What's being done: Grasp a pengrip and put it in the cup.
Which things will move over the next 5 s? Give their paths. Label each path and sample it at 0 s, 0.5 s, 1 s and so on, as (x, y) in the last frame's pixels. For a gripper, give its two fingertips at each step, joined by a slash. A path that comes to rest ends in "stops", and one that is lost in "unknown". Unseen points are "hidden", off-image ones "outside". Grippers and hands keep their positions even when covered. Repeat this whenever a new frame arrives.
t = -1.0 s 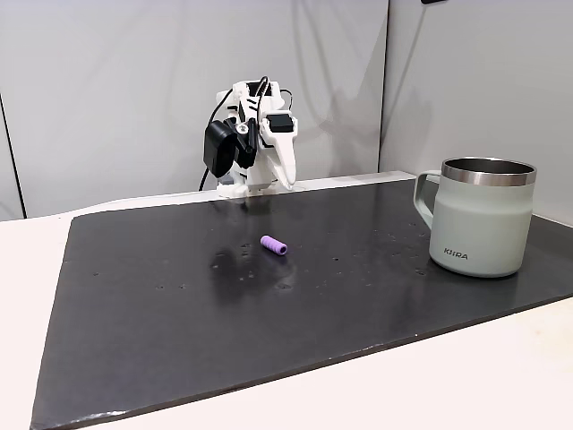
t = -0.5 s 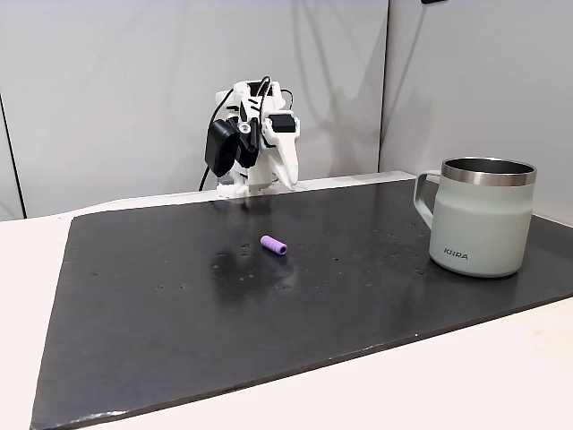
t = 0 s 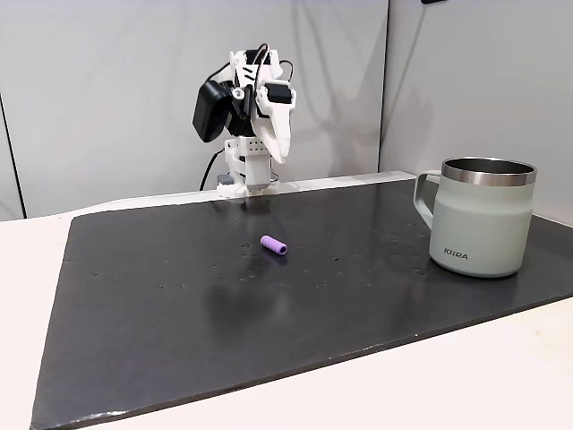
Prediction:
purple pen grip: (274, 245) (274, 245) (274, 245) (274, 245) (274, 245) (272, 245) (264, 245) (274, 214) (323, 125) (390, 97) (457, 122)
white robot gripper: (281, 163)/(285, 157) (269, 134)/(276, 128) (252, 167)/(265, 166) (253, 198)/(295, 198) (252, 229)/(297, 228) (255, 245)/(289, 245) (256, 249)/(272, 250) (266, 220)/(283, 219) (315, 135)/(332, 129) (385, 109)/(400, 96) (454, 133)/(468, 120)

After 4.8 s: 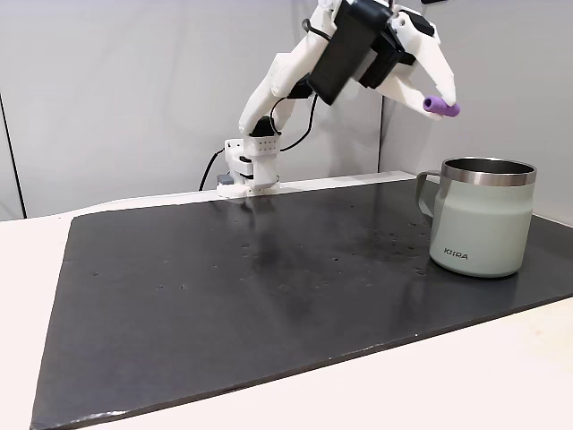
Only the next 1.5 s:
purple pen grip: (441, 107) (482, 144) hidden hidden
white robot gripper: (438, 119)/(451, 104) (478, 154)/(492, 143) (483, 160)/(510, 139) (485, 164)/(520, 137)

